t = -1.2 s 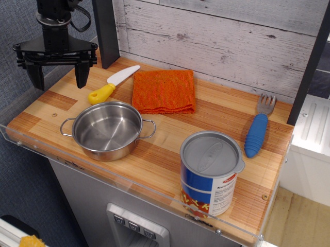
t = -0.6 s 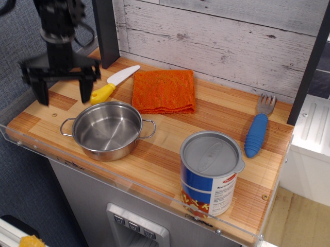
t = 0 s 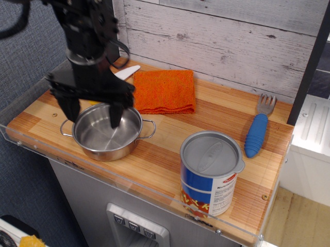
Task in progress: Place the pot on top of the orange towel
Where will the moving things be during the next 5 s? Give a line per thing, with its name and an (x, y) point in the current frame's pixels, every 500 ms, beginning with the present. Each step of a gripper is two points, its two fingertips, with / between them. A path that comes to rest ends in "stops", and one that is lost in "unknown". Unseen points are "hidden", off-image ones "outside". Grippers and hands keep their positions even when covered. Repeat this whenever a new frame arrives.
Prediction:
small steel pot: (107, 131) (107, 131) (107, 131) (104, 129) (94, 128) (112, 111) (129, 94) (147, 77) (156, 76) (158, 80) (158, 81)
black robot gripper: (73, 122)/(114, 128) (95, 139)/(130, 155) (106, 144)/(130, 164) (112, 149)/(123, 160) (110, 145)/(116, 153) (129, 127)/(135, 135) (147, 109)/(153, 116) (166, 91)/(172, 97) (173, 87)/(182, 94) (169, 87)/(189, 97) (157, 80)/(187, 92)

